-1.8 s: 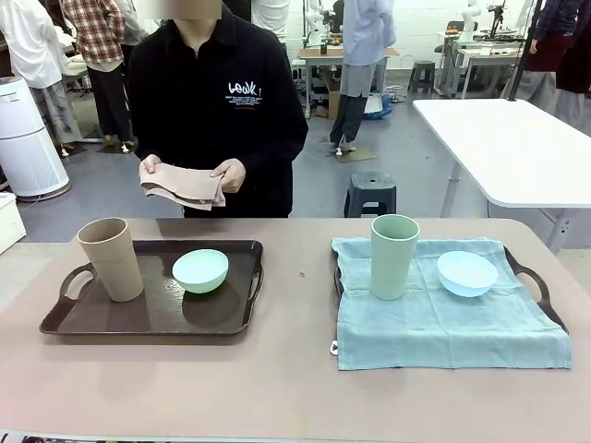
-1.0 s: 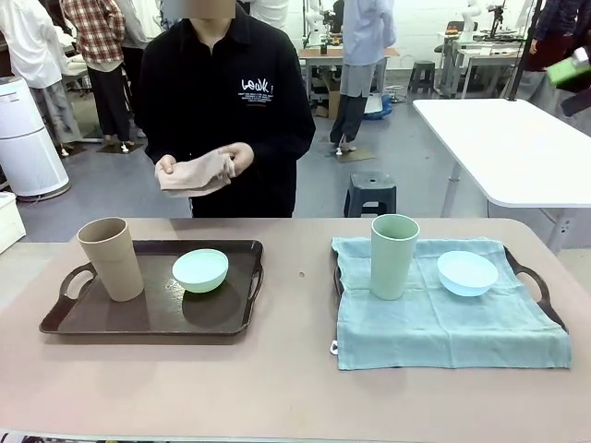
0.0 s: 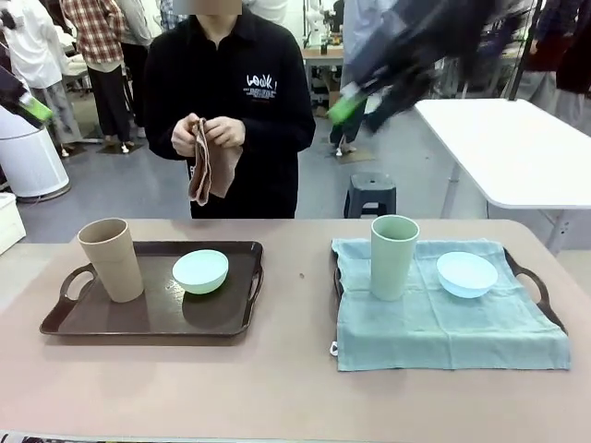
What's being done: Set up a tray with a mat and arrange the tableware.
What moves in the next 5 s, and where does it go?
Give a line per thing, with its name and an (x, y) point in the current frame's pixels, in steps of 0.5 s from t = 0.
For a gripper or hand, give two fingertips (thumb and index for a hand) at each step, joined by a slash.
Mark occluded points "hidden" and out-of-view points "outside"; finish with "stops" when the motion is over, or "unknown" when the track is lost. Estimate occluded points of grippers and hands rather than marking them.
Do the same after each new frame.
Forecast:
beige cloth mat: (213, 163) (215, 166) (216, 170) (216, 171) (207, 167) (206, 153) (192, 142) (197, 150) (204, 154) (206, 157) (209, 162)
hand on the left: (198, 120)/(197, 139) (199, 121)/(198, 136) (201, 122)/(200, 133) (183, 122)/(180, 130) (148, 123)/(141, 129) (134, 110)/(128, 116) (150, 71)/(145, 76) (169, 76)/(167, 83) (181, 82)/(183, 89) (185, 86)/(188, 93) (187, 93)/(189, 100)
hand on the right: (205, 123)/(205, 131) (210, 127)/(211, 135) (215, 131)/(217, 139) (235, 130)/(238, 138) (269, 129)/(270, 135) (293, 133)/(285, 139) (273, 164)/(270, 176) outside outside outside outside
robot's left gripper: (50, 119)/(50, 127) (42, 112)/(43, 120) (4, 136)/(25, 123) outside/(37, 139) (6, 176)/(44, 151) (22, 209)/(61, 193) (53, 208)/(91, 194) (55, 211)/(93, 197) (44, 233)/(83, 212) (78, 239)/(105, 215) (74, 244)/(101, 221)
robot's right gripper: (357, 136)/(327, 125) (369, 118)/(340, 105) (324, 140)/(288, 130) (288, 146)/(242, 143) (272, 189)/(224, 182) (236, 224)/(194, 220) (243, 222)/(202, 220) (242, 221)/(201, 218) (239, 222)/(198, 219) (239, 242)/(200, 242) (238, 244)/(200, 245)

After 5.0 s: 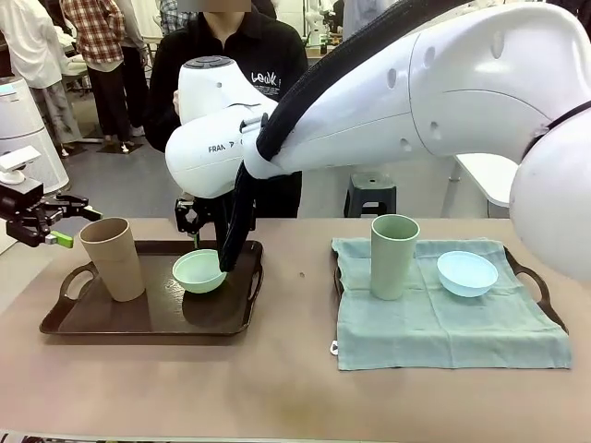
brown cup: (114, 258) (114, 258) (115, 259) (115, 260) (116, 260) (108, 252) (85, 231) (68, 215) (54, 204) (41, 192) (35, 187)
light green bowl: (200, 270) (200, 270) (200, 270) (200, 271) (200, 271) (194, 263) (179, 241) (172, 225) (170, 212) (167, 200) (166, 195)
beige cloth mat: (209, 162) (212, 171) (212, 175) (210, 180) (208, 184) (207, 184) (208, 176) (197, 194) (180, 228) (162, 261) (154, 287)
hand on the left: (187, 93)/(189, 100) (194, 92)/(195, 98) (199, 101)/(195, 105) (181, 105)/(177, 112) (164, 110)/(159, 118) (151, 110)/(146, 120) (144, 102)/(141, 115) (118, 135)/(116, 148) (80, 196)/(78, 208) (41, 256)/(40, 268) (41, 271)/(36, 281)
hand on the right: outside (226, 93)/(227, 102) (222, 101)/(226, 109) (240, 107)/(242, 115) (259, 113)/(258, 121) (271, 117)/(268, 125) outside outside outside (245, 281)/(245, 292) (253, 271)/(262, 286)
robot's left gripper: (74, 244)/(101, 221) (81, 257)/(109, 235) (90, 265)/(119, 243) (101, 270)/(131, 248) (119, 266)/(130, 258) (124, 264)/(127, 261) (98, 263)/(126, 242) (12, 199)/(53, 170) (16, 204)/(57, 176) stops
robot's right gripper: (238, 244)/(200, 245) (238, 262)/(201, 263) (241, 267)/(206, 268) (243, 264)/(209, 266) (229, 267)/(222, 268) (226, 266)/(224, 267) (220, 257)/(219, 257) (202, 195)/(199, 195) stops

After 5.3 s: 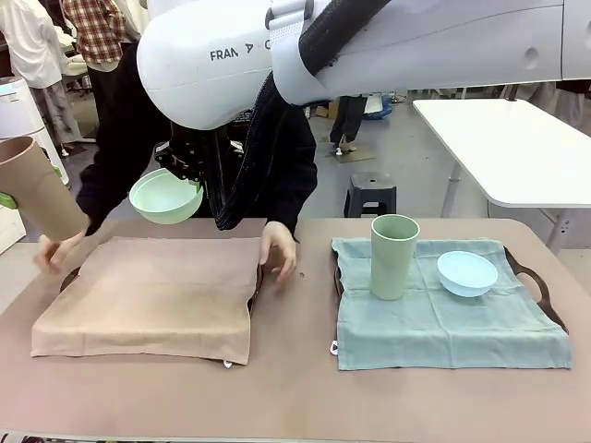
brown cup: (35, 187) (35, 187) (35, 187) (36, 188) (37, 189) (81, 222) (116, 249) (125, 261) (128, 266) stops
light green bowl: (166, 196) (166, 195) (166, 195) (167, 195) (167, 196) (180, 229) (193, 262) (201, 280) (197, 274) stops
hand on the left: (55, 262)/(48, 271) outside outside outside (202, 209)/(200, 215) outside outside outside outside outside outside
hand on the right: (262, 261)/(279, 281) (266, 238)/(275, 252) (269, 215)/(272, 223) (265, 206)/(263, 212) (255, 205)/(251, 213) (261, 200)/(258, 212) (271, 199)/(271, 211) outside outside outside outside
robot's left gripper: (17, 204)/(58, 176) (17, 204)/(58, 176) (17, 204)/(58, 176) (17, 204)/(58, 176) (17, 204)/(58, 176) (87, 250)/(117, 224) (102, 261)/(129, 235) (115, 273)/(142, 249) (119, 280)/(148, 254) (116, 278)/(146, 251) (102, 282)/(133, 257)
robot's right gripper: (204, 193)/(201, 193) (204, 193)/(201, 193) (204, 193)/(201, 193) (204, 193)/(201, 193) (204, 193)/(201, 193) (219, 233)/(217, 234) (220, 247)/(218, 248) (230, 276)/(228, 276) (229, 270)/(217, 272) (235, 271)/(217, 273) (245, 240)/(208, 242)

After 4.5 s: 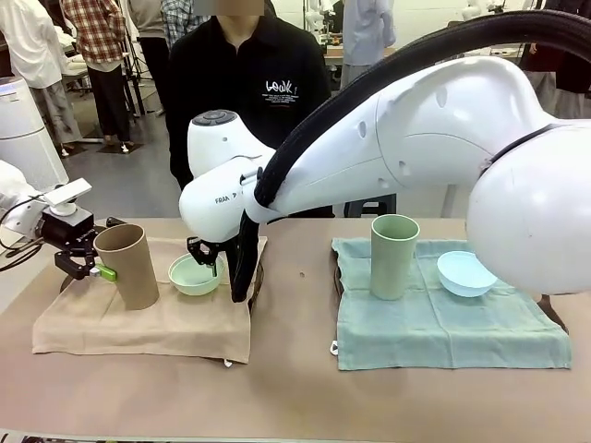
hand on the left: outside outside (206, 215)/(200, 222) (208, 214)/(201, 222) (212, 215)/(206, 222) (217, 216)/(210, 223) (220, 216)/(215, 224) stops
robot's left gripper: (116, 278)/(146, 251) (102, 282)/(133, 257) (76, 258)/(98, 235) (27, 208)/(47, 189) (64, 143)/(62, 125) (63, 148)/(61, 131) (61, 147)/(60, 129) (62, 147)/(59, 130) (76, 181)/(44, 169) (74, 169)/(49, 168) (78, 158)/(60, 176)
robot's right gripper: (235, 271)/(217, 273) (245, 240)/(208, 242) (253, 210)/(213, 211) (285, 184)/(241, 187) (320, 154)/(271, 159) (318, 154)/(267, 159) (318, 153)/(269, 159) (320, 154)/(270, 159) (349, 169)/(299, 170) (333, 155)/(286, 143) (333, 155)/(286, 143)

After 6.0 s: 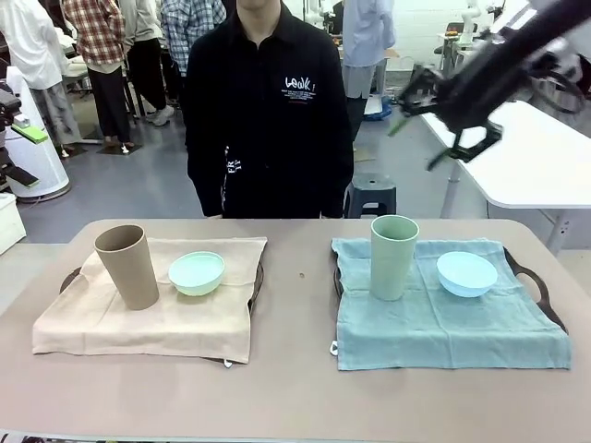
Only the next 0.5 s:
robot's right gripper: (424, 166)/(387, 134) (448, 157)/(424, 114)

